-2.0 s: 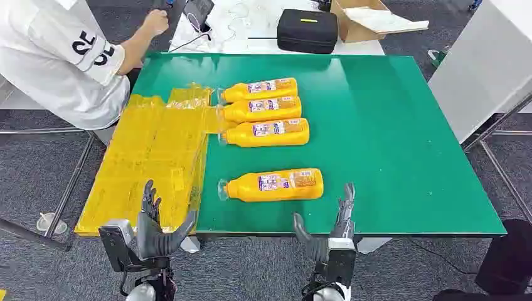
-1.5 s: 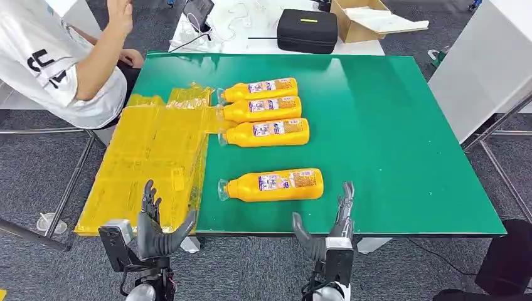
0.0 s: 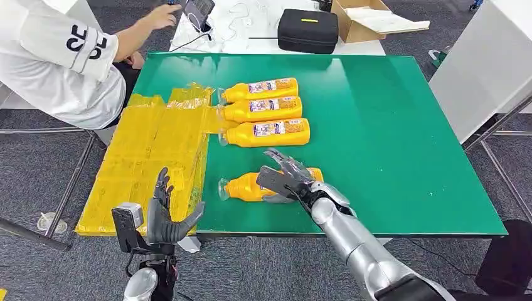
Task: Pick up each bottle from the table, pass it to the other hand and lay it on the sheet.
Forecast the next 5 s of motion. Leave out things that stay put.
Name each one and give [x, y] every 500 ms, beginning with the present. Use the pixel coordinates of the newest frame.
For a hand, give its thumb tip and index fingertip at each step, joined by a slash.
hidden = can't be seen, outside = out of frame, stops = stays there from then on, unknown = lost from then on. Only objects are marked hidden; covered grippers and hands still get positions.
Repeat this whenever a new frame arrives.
orange detergent bottle: [273, 185] [273, 185] [272, 185] [271, 184] [273, 175] [294, 150] [270, 164] [236, 187] [215, 197] [213, 202] [210, 205]
left robot hand: [203, 202]/[165, 168] [201, 202]/[164, 169] [203, 201]/[167, 168] [207, 202]/[170, 169] [208, 201]/[173, 169] [204, 202]/[172, 168] [209, 202]/[183, 160] [219, 206]/[198, 158] [228, 213]/[209, 164] [232, 214]/[224, 175] [229, 215]/[219, 178]
right robot hand: [264, 198]/[268, 149] [268, 198]/[268, 150] [288, 202]/[277, 157] [298, 206]/[283, 165] [294, 200]/[288, 162] [294, 183]/[316, 146] [270, 200]/[297, 162] [243, 224]/[265, 183] [226, 236]/[245, 193] [223, 240]/[238, 198] [220, 241]/[235, 200]
person's right hand: [173, 18]/[181, 7] [184, 18]/[191, 17] [181, 19]/[188, 17] [180, 19]/[187, 17] [180, 22]/[187, 21] stops

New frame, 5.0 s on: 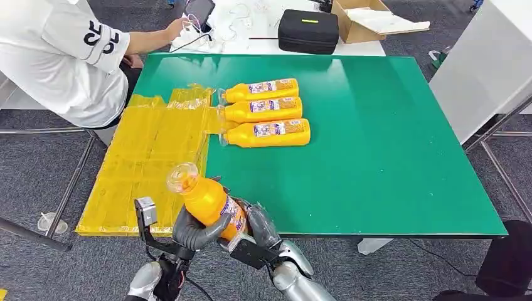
orange detergent bottle: [210, 205] [205, 198] [111, 146] [137, 146] [127, 175] [129, 180] [140, 185] [141, 191] [142, 190] [143, 189] [148, 169]
orange detergent bottle: [266, 133] [266, 133] [266, 133] [274, 175] [278, 184] [279, 185] [280, 187] stops
left robot hand: [229, 215]/[219, 178] [223, 203]/[213, 175] [135, 139]/[101, 133] [143, 166]/[150, 117] [143, 186]/[153, 155] [145, 193]/[155, 160] [164, 206]/[172, 163] [175, 213]/[176, 168] [136, 174]/[93, 140] [107, 144]/[30, 120] [118, 150]/[49, 126]
right robot hand: [220, 241]/[235, 200] [216, 236]/[230, 179] [255, 211]/[251, 153] [274, 214]/[259, 141] [273, 212]/[255, 142] [269, 212]/[250, 145] [263, 208]/[245, 146] [263, 208]/[245, 148] [271, 205]/[267, 157] [281, 201]/[289, 162] [296, 199]/[301, 152]
person's right hand: [182, 21]/[190, 21] [180, 17]/[188, 17] [221, 112]/[232, 128] [234, 162]/[237, 178] [249, 144]/[254, 155] [167, 4]/[173, 7] [185, 22]/[192, 23] [187, 24]/[195, 26] [169, 37]/[175, 41] [146, 71]/[148, 78] [120, 147]/[112, 162]
person's left hand: [142, 61]/[140, 68] [142, 61]/[140, 68] [143, 59]/[141, 68] [145, 55]/[142, 67] [151, 50]/[145, 63] outside [149, 63]/[145, 70] [146, 62]/[144, 68] stops

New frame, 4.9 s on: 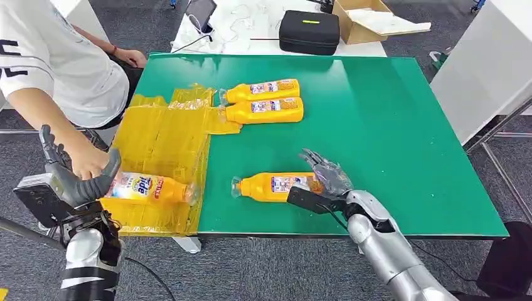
orange detergent bottle: [143, 188] [167, 92] stops
orange detergent bottle: [284, 187] [283, 188] [284, 184] [282, 183] [282, 169] [283, 144] [253, 168] [223, 187] [210, 195] [210, 198] [193, 183]
left robot hand: [115, 150]/[45, 126] [130, 152]/[66, 126] [141, 152]/[84, 128] [150, 154]/[96, 129] [160, 161]/[113, 133] [190, 179]/[161, 144] [215, 195]/[193, 156] [226, 203]/[214, 156] [226, 204]/[219, 161] [225, 204]/[220, 174] [208, 181]/[195, 156]
right robot hand: [296, 198]/[303, 150] [298, 204]/[293, 156] [299, 204]/[291, 159] [300, 205]/[288, 163] [296, 195]/[293, 158] [285, 178]/[305, 138] [260, 201]/[277, 161] [231, 220]/[245, 179] [217, 228]/[231, 186] [215, 229]/[229, 188] [215, 221]/[236, 170]
person's right hand: [111, 163]/[101, 180] [158, 81]/[155, 93] [159, 38]/[164, 35] [183, 22]/[190, 22] stops

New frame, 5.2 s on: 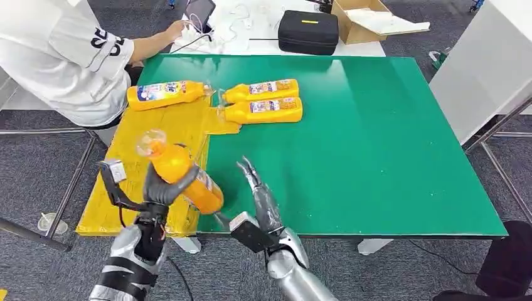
orange detergent bottle: [181, 173] [151, 148] [152, 146] [151, 165] [155, 173] [159, 172] [159, 175] [157, 166] [160, 130] [165, 113] [165, 113]
orange detergent bottle: [261, 110] [264, 112] [271, 129] [285, 193] stops
left robot hand: [197, 166]/[179, 146] [168, 153]/[157, 127] [165, 165]/[178, 128] [168, 182]/[180, 152] [172, 190]/[183, 159] [178, 193]/[187, 154] [181, 196]/[187, 155] [173, 174]/[161, 132] [146, 138]/[105, 103] [142, 151]/[90, 118] [151, 167]/[100, 135]
right robot hand: [215, 215]/[241, 159] [243, 199]/[256, 138] [259, 193]/[258, 128] [255, 196]/[250, 131] [248, 200]/[241, 136] [244, 200]/[236, 141] [244, 201]/[234, 144] [239, 201]/[232, 146] [236, 199]/[242, 148] [256, 200]/[267, 152] [284, 205]/[288, 156]
person's right hand: [183, 22]/[190, 23] [205, 57]/[212, 62] [241, 125]/[245, 138] [241, 155]/[244, 172] [193, 82]/[202, 87] [113, 119]/[121, 126] [126, 145]/[124, 160] [130, 143]/[126, 160] [126, 112]/[129, 127] [147, 64]/[155, 75] [181, 18]/[189, 20]
person's left hand: [144, 62]/[141, 67] [143, 60]/[141, 68] [144, 57]/[142, 67] [148, 51]/[144, 64] [153, 50]/[146, 64] [153, 52]/[145, 66] [151, 53]/[146, 66] [150, 54]/[145, 67] [149, 53]/[144, 67] [148, 55]/[144, 67] [148, 58]/[144, 67]

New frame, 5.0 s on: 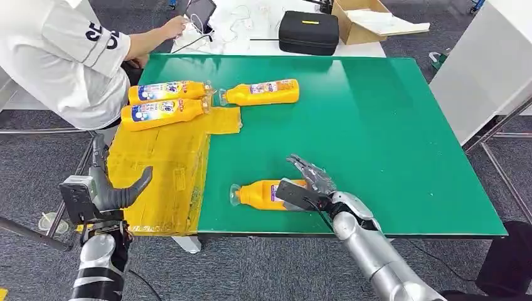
orange detergent bottle: [284, 195] [285, 194] [287, 194] [287, 195] [285, 189] [283, 159] [268, 150] [240, 173] [217, 188] [206, 192] [200, 190]
left robot hand: [150, 167]/[99, 136] [160, 167]/[116, 134] [166, 168]/[125, 135] [169, 169]/[129, 136] [172, 169]/[133, 136] [174, 174]/[136, 142] [189, 185]/[160, 147] [216, 197]/[202, 150] [228, 202]/[220, 152] [224, 200]/[217, 160] [217, 194]/[210, 166]
right robot hand: [283, 205]/[288, 156] [290, 209]/[283, 163] [299, 212]/[284, 168] [303, 211]/[286, 173] [299, 206]/[286, 172] [293, 185]/[297, 145] [275, 182]/[290, 139] [247, 206]/[261, 163] [224, 221]/[237, 178] [214, 225]/[227, 183] [212, 225]/[228, 181]

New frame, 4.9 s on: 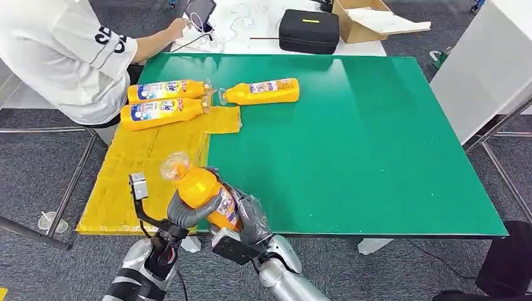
orange detergent bottle: [204, 193] [179, 171] [150, 155] [150, 162] [151, 170] [152, 177] stops
orange detergent bottle: [260, 91] [260, 91] [260, 91] [260, 91] [260, 91] [263, 100] [279, 143] [283, 183] [283, 190] stops
left robot hand: [220, 198]/[214, 170] [199, 170]/[184, 146] [172, 150]/[150, 133] [170, 165]/[160, 144] [169, 181]/[170, 155] [169, 193]/[179, 162] [177, 194]/[186, 156] [191, 191]/[192, 154] [156, 163]/[129, 135] [127, 147]/[73, 124] [140, 158]/[87, 130]
right robot hand: [211, 228]/[226, 185] [221, 210]/[243, 155] [255, 195]/[262, 138] [250, 197]/[251, 139] [245, 200]/[240, 139] [239, 201]/[231, 140] [235, 202]/[226, 144] [234, 203]/[224, 146] [241, 198]/[248, 145] [259, 196]/[274, 147] [280, 205]/[284, 155]
person's right hand: [183, 20]/[190, 22] [149, 22]/[153, 28] [130, 70]/[135, 76] [154, 56]/[159, 63] [178, 43]/[184, 50] [207, 48]/[212, 57] [258, 128]/[256, 144] [259, 168]/[252, 195] [188, 130]/[188, 147] [124, 131]/[123, 141] [118, 148]/[112, 161]
person's left hand: outside [149, 55]/[145, 64] [168, 22]/[175, 9] [171, 25]/[178, 17] [174, 28]/[181, 25] [177, 32]/[183, 31] [176, 37]/[182, 32] [177, 42]/[183, 35] [176, 43]/[183, 34] [163, 37]/[169, 28] [94, 10]/[90, 2]

